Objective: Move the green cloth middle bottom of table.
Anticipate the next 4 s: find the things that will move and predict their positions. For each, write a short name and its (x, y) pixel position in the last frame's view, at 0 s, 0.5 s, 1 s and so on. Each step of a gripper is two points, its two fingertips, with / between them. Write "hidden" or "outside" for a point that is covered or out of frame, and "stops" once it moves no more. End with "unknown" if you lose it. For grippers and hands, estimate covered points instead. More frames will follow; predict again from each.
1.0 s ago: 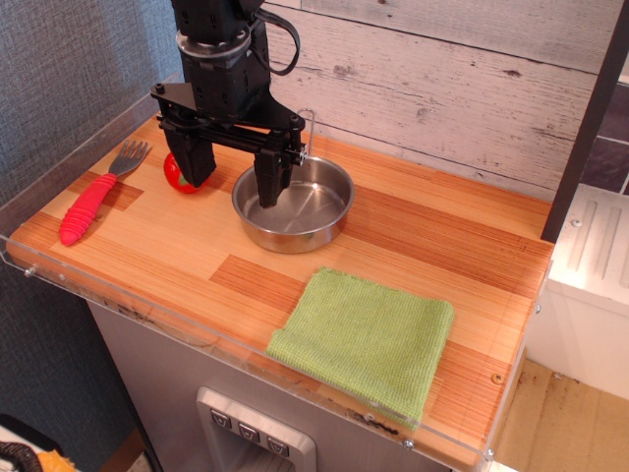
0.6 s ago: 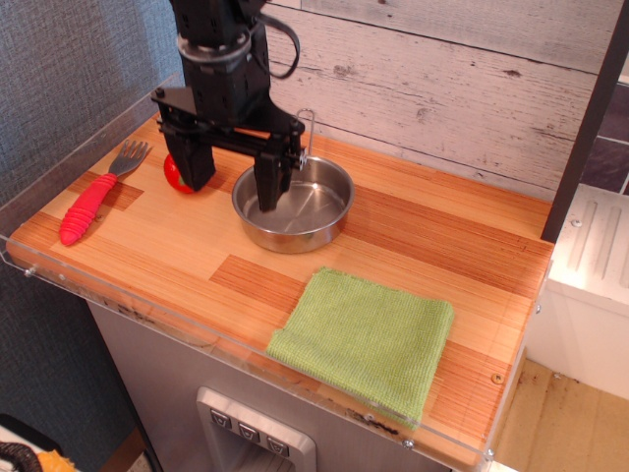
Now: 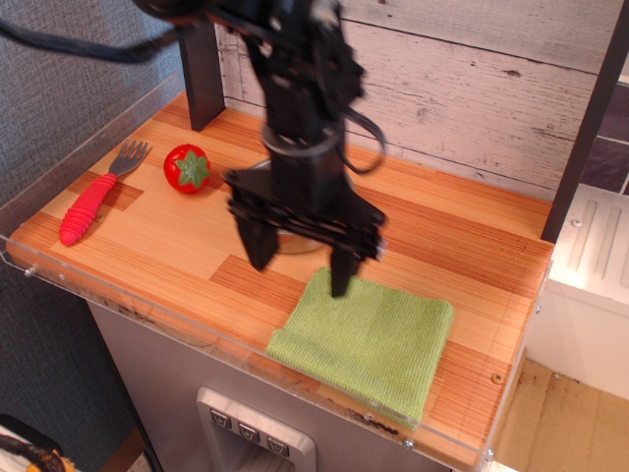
green cloth: (363, 342) (363, 343) (368, 345) (340, 338) (286, 309) (228, 260) (213, 252) (253, 289) (261, 297)
small steel pot: (293, 201) (293, 201) (293, 201) (293, 201) (288, 199) (253, 172) (246, 167) stops
red toy tomato: (187, 168) (187, 168) (187, 168) (187, 168) (187, 168) (174, 165) stops
black robot gripper: (259, 269)/(338, 296) (315, 324)/(392, 356) (334, 333)/(406, 369) (303, 328)/(370, 364) (255, 296)/(311, 333) (199, 251)/(248, 282) (185, 243)/(232, 272) (213, 254)/(275, 276) (209, 225)/(276, 247)

